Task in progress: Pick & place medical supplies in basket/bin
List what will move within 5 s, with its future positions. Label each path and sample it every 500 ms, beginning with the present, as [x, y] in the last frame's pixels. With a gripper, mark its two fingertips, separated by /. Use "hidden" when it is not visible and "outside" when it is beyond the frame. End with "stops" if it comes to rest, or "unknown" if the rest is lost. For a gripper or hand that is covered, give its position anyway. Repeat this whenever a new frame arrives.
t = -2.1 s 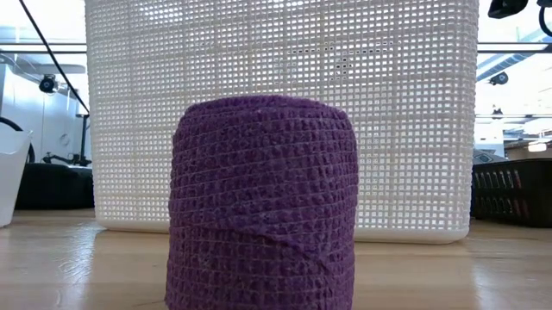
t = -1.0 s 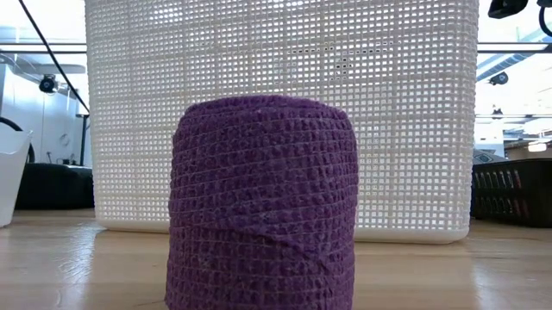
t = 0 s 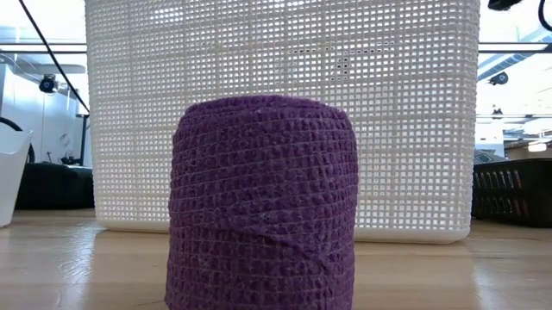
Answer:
right gripper: outside outside outside outside outside outside outside outside outside [427, 80]/[260, 38] [432, 108]/[264, 56]

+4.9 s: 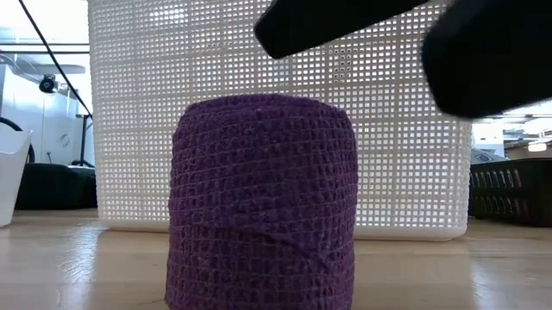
purple bandage roll: [262, 209] [267, 209] [279, 208] [281, 208] [312, 178] [377, 102] [416, 56] hidden hidden [524, 75] [517, 127]
right gripper: [440, 96]/[264, 45] [402, 156]/[263, 99] [392, 208]/[266, 145] [347, 212]/[266, 152] [355, 219]/[306, 164] [419, 118]/[368, 87] [457, 57]/[405, 41] outside outside [514, 75]/[541, 74] [499, 127]/[529, 122]

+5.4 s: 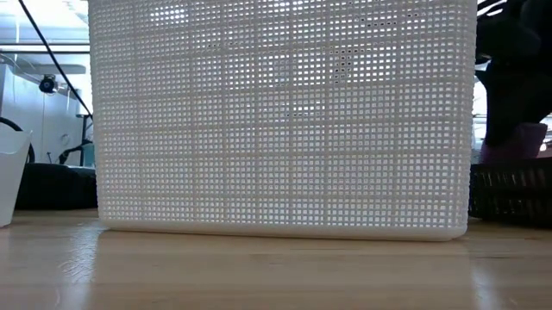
purple bandage roll: [512, 151] [515, 158] [517, 161] stops
white mesh basket: [282, 114] [282, 114] [282, 114] [282, 114] [284, 114] [288, 115] [292, 116] stops
right gripper: [493, 144]/[524, 142] [495, 144]/[530, 138] [509, 146]/[542, 142] [508, 129]/[534, 134] [503, 107]/[519, 110] [496, 83]/[498, 75] [489, 58]/[477, 40] outside outside outside outside

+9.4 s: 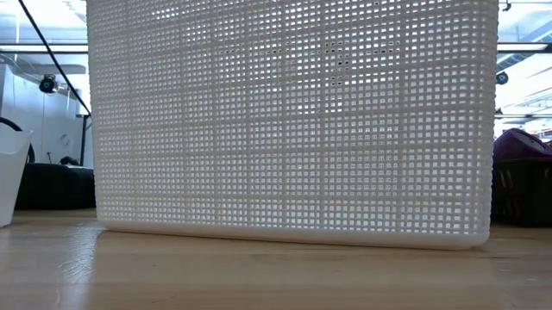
white mesh basket: [293, 116] [293, 116] [293, 116] [293, 116] [293, 116] [293, 116] [263, 116] [229, 115] stops
amber bottle with white cap: hidden hidden hidden [536, 221] [527, 231] [510, 246] [426, 245] [344, 243] [343, 250] [354, 253] [356, 251]
right gripper: outside outside outside outside outside outside outside [360, 283]/[345, 218] [421, 193]/[379, 165] [500, 105]/[430, 112] outside

